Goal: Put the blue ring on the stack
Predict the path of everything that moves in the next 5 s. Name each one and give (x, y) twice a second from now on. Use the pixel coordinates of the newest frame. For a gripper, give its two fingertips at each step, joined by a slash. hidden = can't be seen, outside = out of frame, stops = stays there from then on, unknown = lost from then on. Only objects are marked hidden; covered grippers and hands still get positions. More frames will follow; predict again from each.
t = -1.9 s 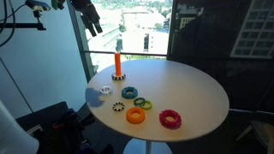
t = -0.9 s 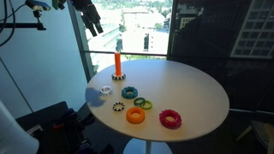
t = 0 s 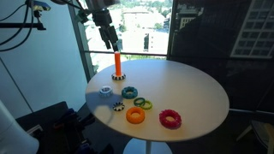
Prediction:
gripper: (116, 52)/(110, 50) (120, 66)/(114, 61) (123, 79)/(116, 72) (123, 80)/(116, 74) (125, 82)/(118, 76) (128, 88)/(121, 81) (131, 93)/(124, 86) (133, 96)/(126, 89) (134, 99)/(127, 91) (135, 99)/(129, 92) (134, 99)/(131, 96)

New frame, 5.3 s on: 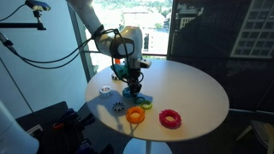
blue ring: (130, 92) (127, 81) (125, 66) (123, 53) (121, 50) (118, 50) (116, 49) (115, 50) (116, 50) (116, 55) (117, 64)
gripper: (135, 97)/(132, 94) (132, 86)/(129, 84) (130, 69)/(127, 68) (129, 55)/(126, 54) (125, 48)/(122, 47) (123, 50)/(120, 49) (121, 51)/(118, 50) (122, 52)/(118, 51) (122, 52)/(119, 51) stops

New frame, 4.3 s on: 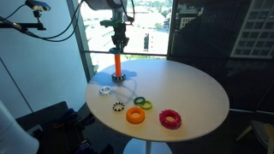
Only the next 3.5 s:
blue ring: (116, 50) (117, 59) (117, 68) (118, 72) stops
gripper: (122, 53)/(119, 52) (122, 54)/(119, 53) (123, 54)/(118, 53) (125, 53)/(116, 51) (125, 54)/(116, 52) (123, 55)/(114, 54) (117, 56)/(108, 55) (113, 51)/(104, 49)

